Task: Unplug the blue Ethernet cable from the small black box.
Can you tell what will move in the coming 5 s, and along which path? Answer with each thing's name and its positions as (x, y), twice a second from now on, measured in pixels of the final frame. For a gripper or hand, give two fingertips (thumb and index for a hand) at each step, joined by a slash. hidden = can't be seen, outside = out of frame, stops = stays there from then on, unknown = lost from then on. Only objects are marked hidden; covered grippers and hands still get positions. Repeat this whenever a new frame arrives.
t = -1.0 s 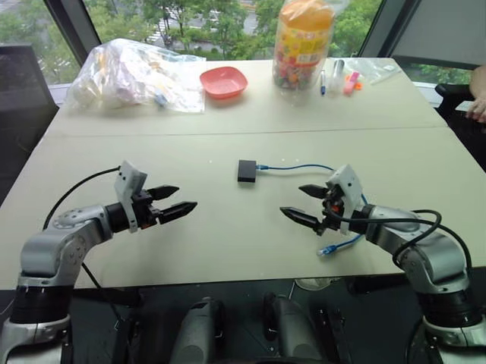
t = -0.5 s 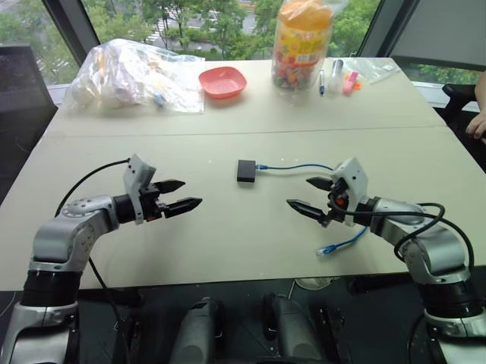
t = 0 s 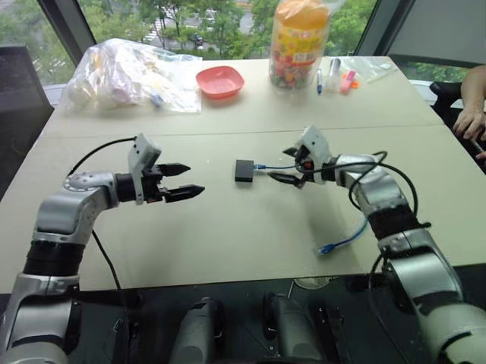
small black box: (245, 171) (245, 171) (237, 148) (236, 124) (235, 126) (227, 111) (238, 110) (243, 117) (236, 116) (226, 117) (248, 140)
blue Ethernet cable: (330, 201) (327, 199) (323, 187) (321, 172) (320, 172) (307, 153) (315, 143) (321, 147) (325, 144) (333, 144) (351, 158)
left gripper: (191, 168)/(205, 188) (179, 178)/(196, 198) (199, 154)/(212, 168) (228, 126)/(233, 133) (233, 126)/(237, 131) (227, 113)/(230, 114) (239, 112)/(242, 112) (241, 119)/(245, 119) (236, 118)/(240, 117) (227, 119)/(230, 119) (247, 139)/(250, 144)
right gripper: (283, 152)/(267, 174) (257, 165)/(252, 172) (255, 143)/(252, 149) (256, 115)/(253, 120) (254, 115)/(252, 121) (273, 125)/(257, 139) (249, 105)/(246, 106) (256, 103)/(253, 102) (268, 100)/(265, 99) (292, 98)/(289, 97) (315, 118)/(311, 119)
hand on the left: (482, 140)/(465, 139) (465, 140)/(451, 140) (463, 141)/(449, 140) (463, 140)/(449, 140) (463, 140)/(450, 140) (467, 143)/(455, 142) (472, 145)/(459, 144) (473, 140)/(457, 142) (475, 138)/(457, 141) outside outside
hand on the right: (483, 152)/(476, 157) (472, 149)/(466, 155) (470, 148)/(465, 155) (470, 147)/(466, 155) (470, 146)/(466, 155) (474, 150)/(470, 159) (480, 155)/(476, 162) (478, 155)/(474, 160) (469, 152)/(472, 157) (464, 146)/(468, 152) (463, 143)/(467, 148)

